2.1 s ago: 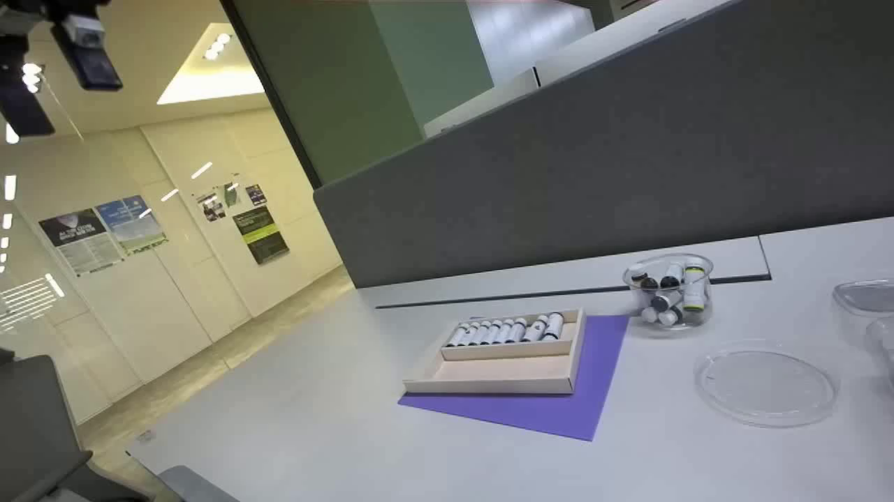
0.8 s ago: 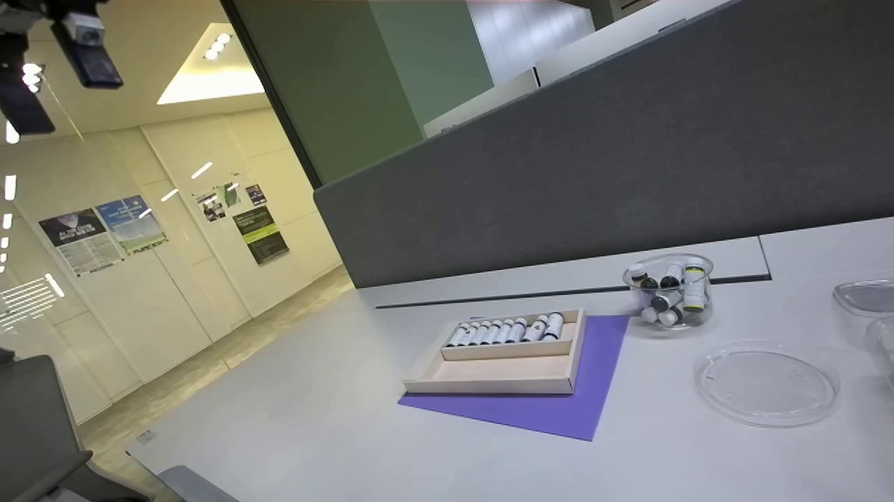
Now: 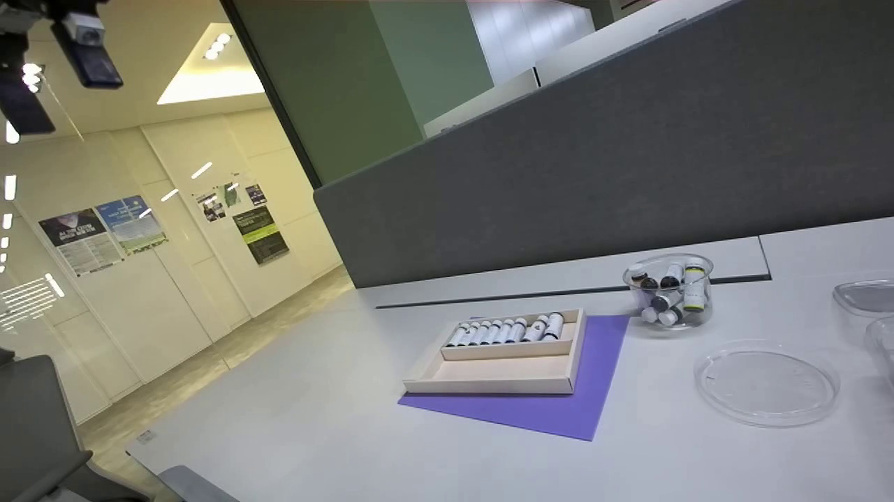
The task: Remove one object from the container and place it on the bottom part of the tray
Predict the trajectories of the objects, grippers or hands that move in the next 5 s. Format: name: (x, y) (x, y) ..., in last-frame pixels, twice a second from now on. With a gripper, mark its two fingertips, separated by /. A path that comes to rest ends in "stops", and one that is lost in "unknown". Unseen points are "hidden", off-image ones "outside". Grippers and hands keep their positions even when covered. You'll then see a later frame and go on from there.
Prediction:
gripper: (103, 89)/(40, 131) (175, 74)/(101, 117) (347, 82)/(275, 110) (404, 103)/(338, 124) (398, 98)/(331, 119) (511, 76)/(438, 106) (671, 72)/(582, 105) (712, 69)/(617, 99) (709, 70)/(615, 99) (728, 134)/(644, 157) (730, 220)/(652, 235)

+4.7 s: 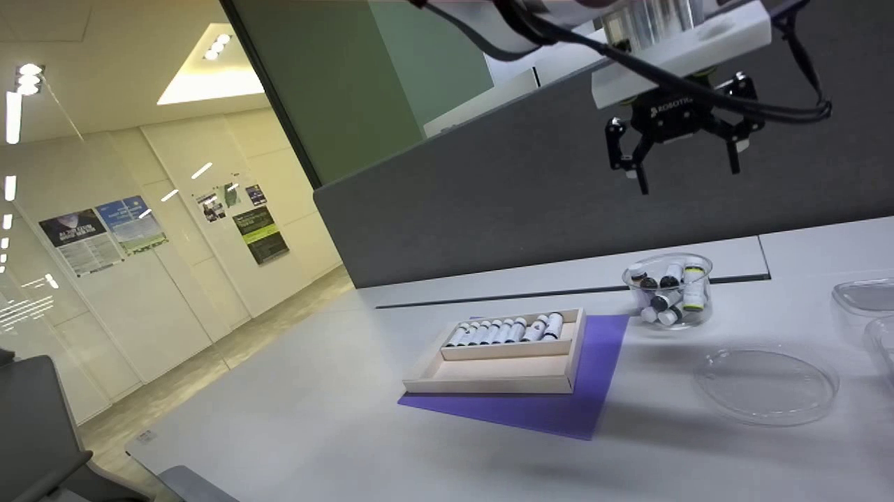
gripper: (732, 170)/(650, 190) (729, 232)/(651, 246) (718, 245)/(645, 257) (694, 257)/(633, 263) (689, 264)/(654, 267) (697, 276)/(674, 277) (690, 277)/(678, 278) (702, 272)/(651, 272) (707, 273)/(639, 271) (698, 275)/(642, 273) (686, 281)/(668, 280)

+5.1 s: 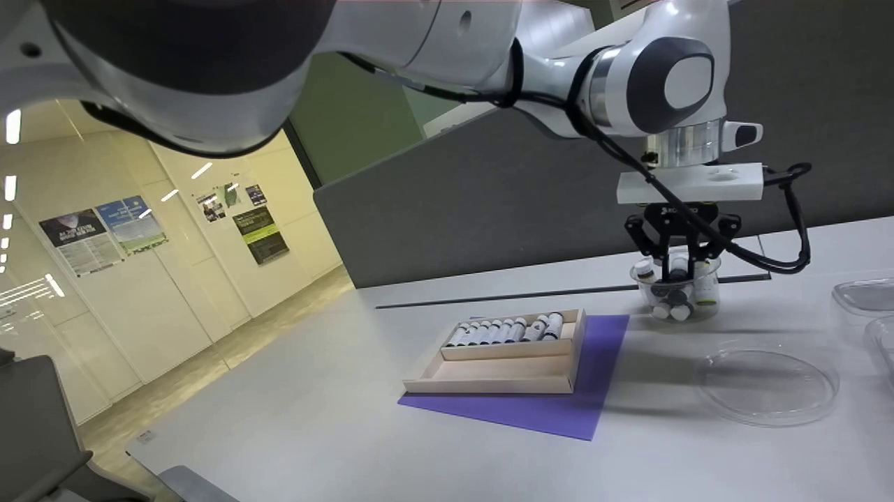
small white bottle with dark cap: (677, 271) (672, 261) (613, 207) (558, 232) (522, 256) (520, 270) (511, 308) (499, 335) (481, 349) (468, 361) (462, 365)
gripper: (687, 281)/(670, 280) (683, 273)/(668, 271) (620, 215)/(606, 214) (565, 239)/(553, 236) (524, 268)/(512, 265) (524, 272)/(512, 270) (517, 321)/(505, 319) (506, 345)/(494, 344) (488, 356)/(477, 355) (473, 372)/(461, 371) (473, 372)/(461, 372)

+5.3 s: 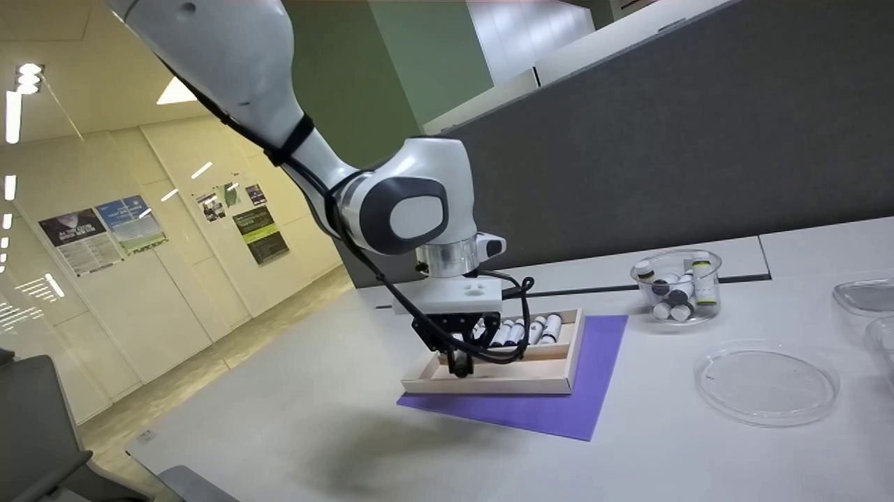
small white bottle with dark cap: (460, 364) (451, 357) (443, 351) (436, 344) (445, 341) (454, 341) (462, 344) (469, 346) (476, 348) (484, 351) (492, 354)
gripper: (469, 370)/(457, 370) (455, 372)/(443, 372) (445, 374)/(433, 374) (443, 352)/(431, 350) (451, 344)/(440, 340) (457, 350)/(446, 344) (463, 352)/(452, 346) (469, 354)/(459, 348) (476, 357)/(466, 350) (487, 359)/(477, 353) (495, 362)/(484, 358)

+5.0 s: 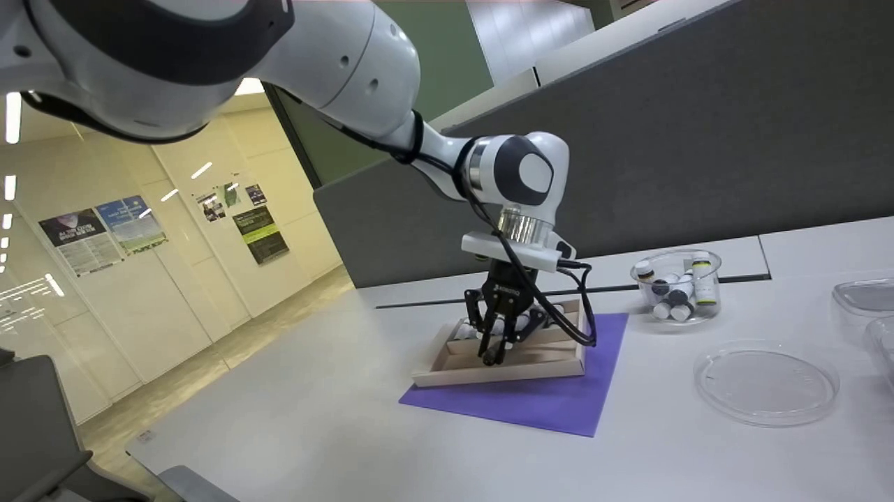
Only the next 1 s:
gripper: (495, 362)/(484, 358) (504, 367)/(493, 363) (520, 359)/(483, 352)

